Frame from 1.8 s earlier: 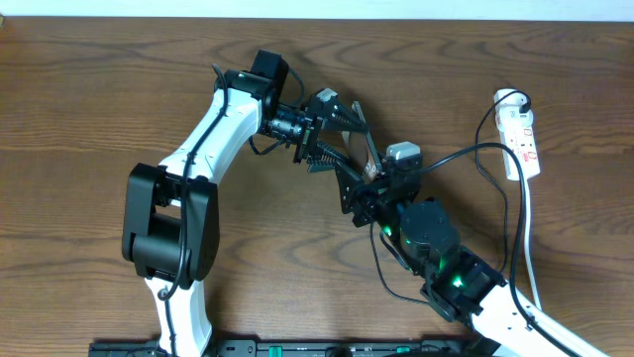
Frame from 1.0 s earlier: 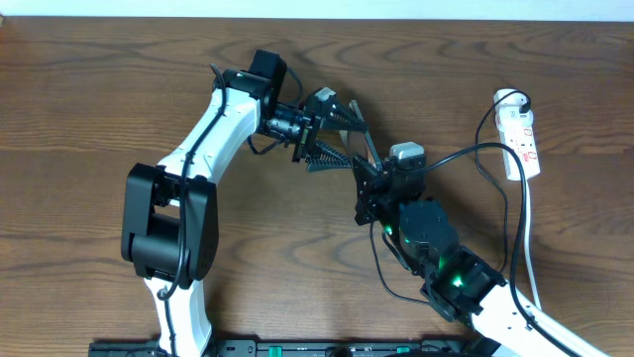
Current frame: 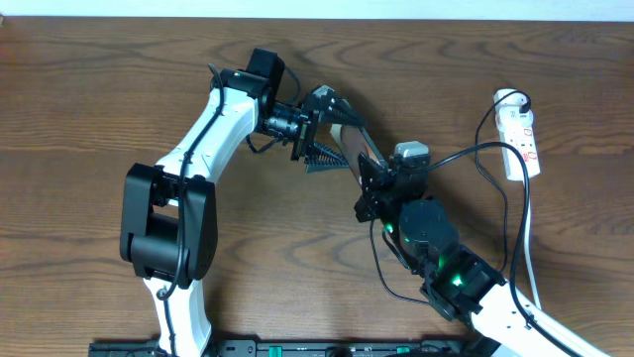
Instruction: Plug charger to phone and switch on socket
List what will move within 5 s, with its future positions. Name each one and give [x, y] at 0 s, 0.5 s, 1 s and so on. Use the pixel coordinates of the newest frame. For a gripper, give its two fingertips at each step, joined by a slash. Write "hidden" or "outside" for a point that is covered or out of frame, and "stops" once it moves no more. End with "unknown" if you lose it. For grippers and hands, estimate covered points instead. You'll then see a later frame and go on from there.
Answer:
Galaxy smartphone: [360, 150] [356, 158] [381, 157] [413, 161] [426, 171] [417, 183] [401, 198] [399, 213] [398, 217] [401, 219] [402, 212]
robot's left gripper: [353, 160]/[366, 123] [352, 158]/[368, 124] [314, 128]/[331, 99] [251, 116]/[290, 96] [182, 155]/[237, 139] [130, 127]/[194, 113] [133, 102]/[194, 86] [113, 150]/[177, 142] [127, 155]/[186, 149] [125, 230]/[183, 230] [125, 304]/[180, 298]
robot's right gripper: [360, 157]/[361, 157] [358, 159]/[359, 159] [382, 163]/[382, 163] [418, 172]/[419, 172] [434, 184]/[435, 184] [420, 197]/[421, 197] [407, 205]/[408, 205] [406, 217]/[407, 217] [404, 224]/[405, 224] [408, 222]/[408, 222] [410, 215]/[410, 216]

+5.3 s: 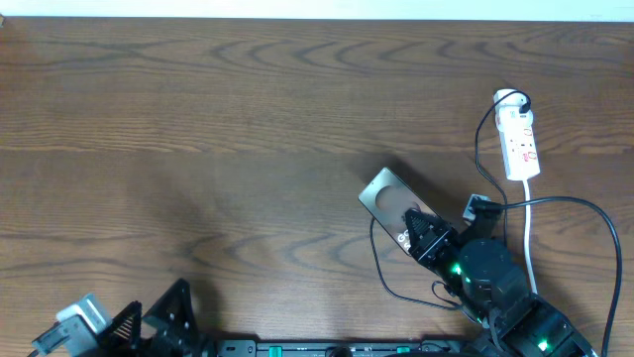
Galaxy smartphone: [398, 211] [385, 193] [357, 185] [346, 182] [333, 171] [320, 160] [299, 173] [280, 179] stops
robot's left gripper: [138, 298]/[185, 280] [171, 276]/[200, 246] [216, 240]/[236, 220] [260, 220]/[272, 206] [278, 202]/[285, 189] [280, 201]/[287, 186] [277, 186]/[280, 171] [279, 175]/[281, 163] [278, 166]/[277, 158] [275, 164]/[273, 157] [274, 161]/[273, 158]
robot's right gripper: [409, 214]/[409, 215] [401, 199]/[401, 200] [367, 188]/[368, 188] [359, 185]/[360, 185] [350, 174]/[351, 174] [333, 163]/[333, 163] [315, 176]/[315, 176] [294, 183]/[294, 183] stops

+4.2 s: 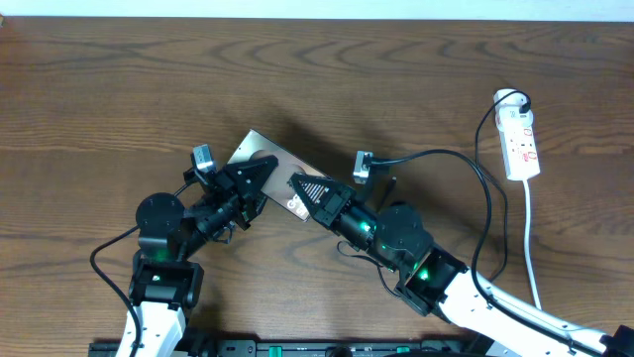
Galaxy smartphone: [278, 176] [278, 175] [278, 175] [278, 175] [279, 188] [280, 200] [281, 203] [282, 206] stops
robot's left gripper: [277, 166]/[275, 158] [274, 161]/[273, 157] [274, 161]/[273, 158] [274, 160]/[274, 159] [276, 168]/[276, 167] [281, 186]/[281, 186] [279, 193]/[280, 192] stops
robot's right gripper: [294, 179]/[294, 179] [294, 178]/[294, 178] [293, 179]/[293, 179] [288, 183]/[290, 188] [275, 194]/[289, 204] [284, 216]/[320, 215] [354, 194]/[398, 202] [377, 181]/[406, 191] [373, 190]/[397, 198] [385, 186]/[386, 186] [374, 186]/[393, 195]

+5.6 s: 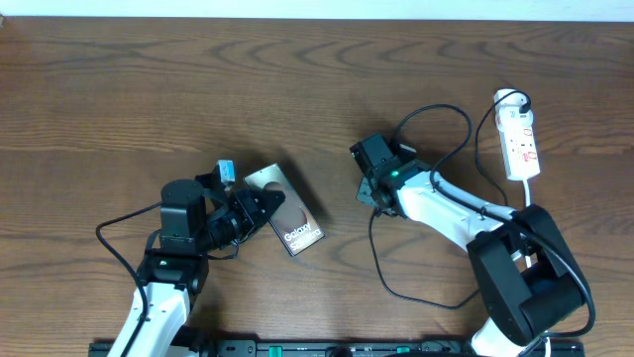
Galaxy smartphone: [284, 210] [287, 202] [298, 184] [305, 177] stops
black charger cable plug: hidden hidden [375, 232] [365, 238] [347, 249] [339, 243] [331, 237] [331, 231] stops
robot's left gripper: [281, 195]/[282, 194] [283, 195]/[284, 195] [298, 175]/[298, 175] [307, 162]/[307, 162] stops
robot's right gripper: [376, 194]/[382, 197] [374, 197]/[374, 197] [384, 228]/[384, 228] [362, 272]/[362, 272] [353, 267]/[353, 267] [341, 260]/[341, 260] [335, 254]/[335, 254] [337, 249]/[337, 249] stops

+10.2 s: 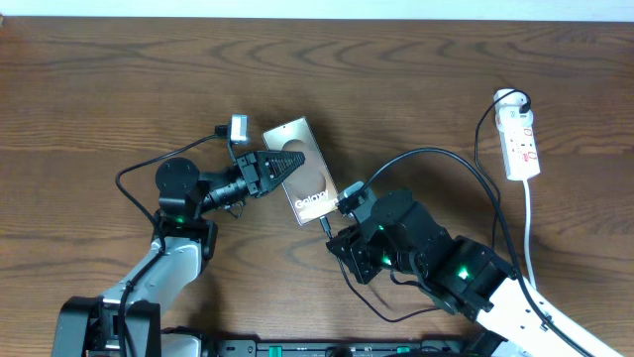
Galaxy smartphone: [302, 171] [298, 167] [293, 158] [291, 154] [296, 168] [305, 192] [311, 203] [314, 200] [319, 197] stops
black charger cable plug: [325, 224] [321, 220] [314, 212] [310, 209] [311, 221] [315, 245] [316, 253] [316, 248] [317, 244] stops
robot's left gripper: [302, 156]/[302, 155] [299, 152]/[299, 152] [296, 144]/[297, 144] [296, 143]/[296, 142] [301, 151]/[301, 151] [303, 174]/[303, 174] [312, 191]/[313, 191] [327, 159]/[328, 159] [326, 183]/[327, 183] [325, 186]/[326, 186] [322, 188]/[335, 187]
robot's right gripper: [328, 245]/[336, 238] [321, 232]/[321, 232] [316, 224]/[316, 224] [313, 222]/[313, 222] [311, 230]/[319, 223] [336, 253]/[368, 230] [370, 261]/[416, 236] [373, 263]/[419, 239] stops

